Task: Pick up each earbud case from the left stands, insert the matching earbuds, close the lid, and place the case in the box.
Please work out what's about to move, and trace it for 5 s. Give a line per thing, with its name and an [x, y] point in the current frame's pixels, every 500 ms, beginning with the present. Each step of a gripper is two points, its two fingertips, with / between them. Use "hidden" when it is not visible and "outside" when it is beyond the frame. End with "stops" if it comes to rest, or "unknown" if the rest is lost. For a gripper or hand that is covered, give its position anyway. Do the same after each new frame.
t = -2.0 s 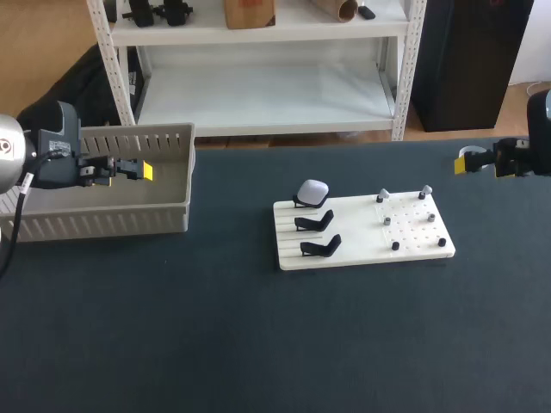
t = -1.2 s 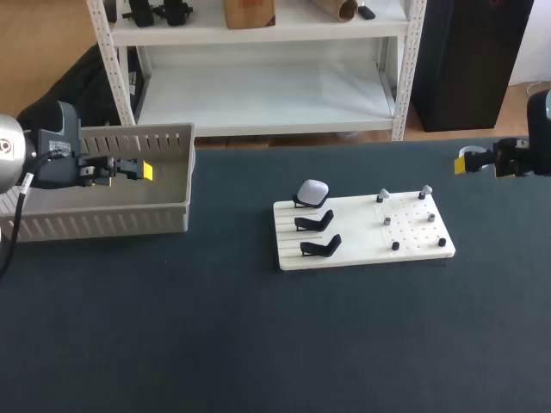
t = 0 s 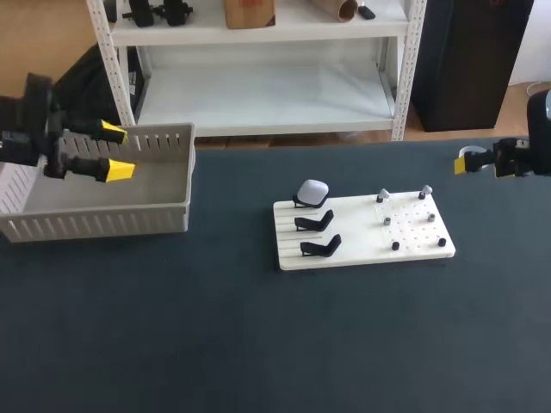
lavender earbud case: [313, 192] [313, 192] [313, 192] [313, 192] [313, 192] [313, 192] [313, 192] [313, 192] [313, 191] [313, 191] [316, 177]
robot's left gripper: [127, 139]/[133, 170] [198, 141]/[196, 176] [243, 160]/[246, 192] [247, 162]/[251, 194] [264, 169]/[273, 201] [280, 172]/[288, 198] [294, 180]/[302, 203] [303, 185]/[311, 206] [310, 190]/[315, 205] [312, 196]/[315, 203] [311, 185]/[313, 193]

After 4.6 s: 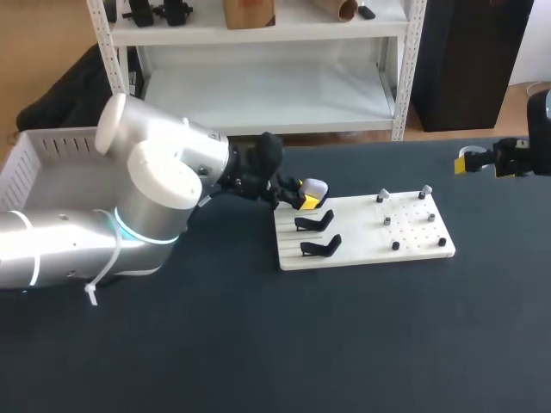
lavender earbud case: [313, 191] [316, 173] [324, 158] [345, 156] [349, 164] [348, 161] [340, 153] [327, 142] [319, 127] [297, 127] [294, 128]
robot's left gripper: [312, 196]/[315, 203] [309, 182]/[311, 189] [323, 162]/[325, 170] [346, 160]/[347, 169] [348, 170]/[349, 179] [348, 174]/[348, 183] [335, 151]/[337, 159] [330, 150]/[332, 158] [327, 133]/[328, 141] [304, 134]/[305, 142] [295, 135]/[296, 143]
robot's right gripper: [459, 169]/[497, 172] [459, 169]/[497, 172] [405, 182]/[441, 182] [362, 184]/[398, 182] [362, 176]/[396, 175] [365, 168]/[399, 168] [396, 171]/[432, 165] [412, 187]/[452, 177] [418, 194]/[461, 180] [423, 194]/[466, 178] [420, 200]/[460, 181]

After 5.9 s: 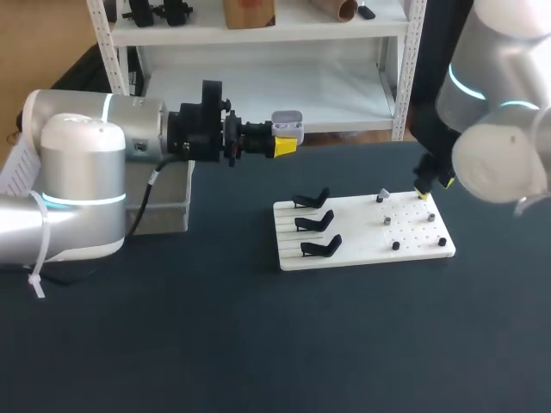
lavender earbud: hidden [426, 190] hidden hidden [426, 180] [424, 159] [426, 156] [408, 144] [396, 137] [367, 127] [328, 109]
robot's right gripper: [425, 195]/[443, 185] [423, 195]/[439, 187] [424, 198]/[438, 191] [428, 197]/[434, 194] [430, 181]/[437, 178] [429, 160]/[436, 156] [427, 158]/[435, 154] [405, 146]/[415, 144] [395, 137]/[405, 139] [364, 127]/[372, 132] [326, 108]/[334, 112]

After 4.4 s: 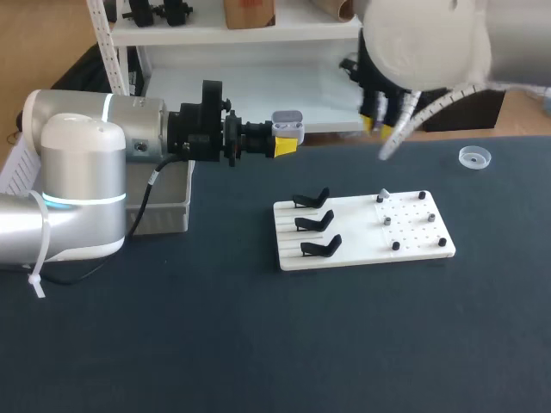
lavender earbud: [375, 132] [333, 108] [309, 113] [299, 116] [291, 122] [288, 125] [288, 125] [290, 127] stops
robot's right gripper: [374, 131]/[383, 135] [333, 109]/[342, 113] [304, 112]/[313, 115] [298, 114]/[307, 117] [292, 119]/[300, 122] [289, 121]/[297, 125] [290, 121]/[297, 125] [292, 123]/[300, 126] [291, 125]/[298, 129] [291, 129]/[299, 133] [288, 126]/[301, 132]

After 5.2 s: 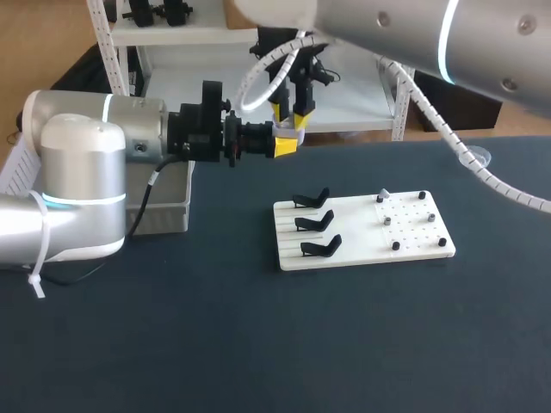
robot's right gripper: [286, 122]/[300, 129] [289, 102]/[308, 111] [321, 108]/[356, 119] [338, 127]/[398, 131] [343, 121]/[397, 135] [360, 134]/[413, 135] [370, 170]/[420, 169] [366, 176]/[414, 176] [367, 185]/[414, 193] [371, 191]/[406, 202] [374, 197]/[394, 203]

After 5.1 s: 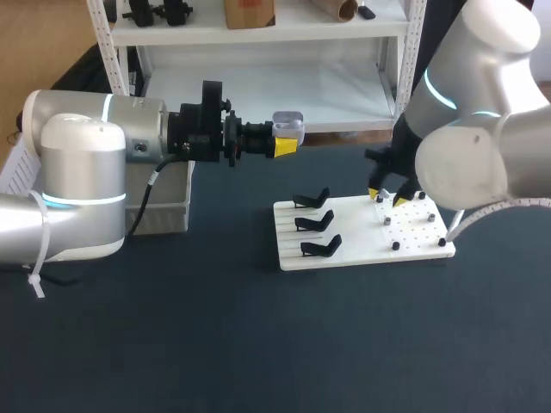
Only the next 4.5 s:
lavender earbud: [384, 194] [384, 194] [384, 194] [383, 194] [372, 176] [359, 154] [338, 139] [310, 129] [294, 121] [288, 124]
robot's right gripper: [375, 197]/[395, 203] [377, 198]/[393, 204] [378, 200]/[389, 203] [379, 199]/[387, 202] [377, 182]/[386, 184] [363, 146]/[371, 148] [334, 138]/[342, 138] [306, 125]/[314, 122] [288, 117]/[295, 114] [282, 121]/[289, 118]

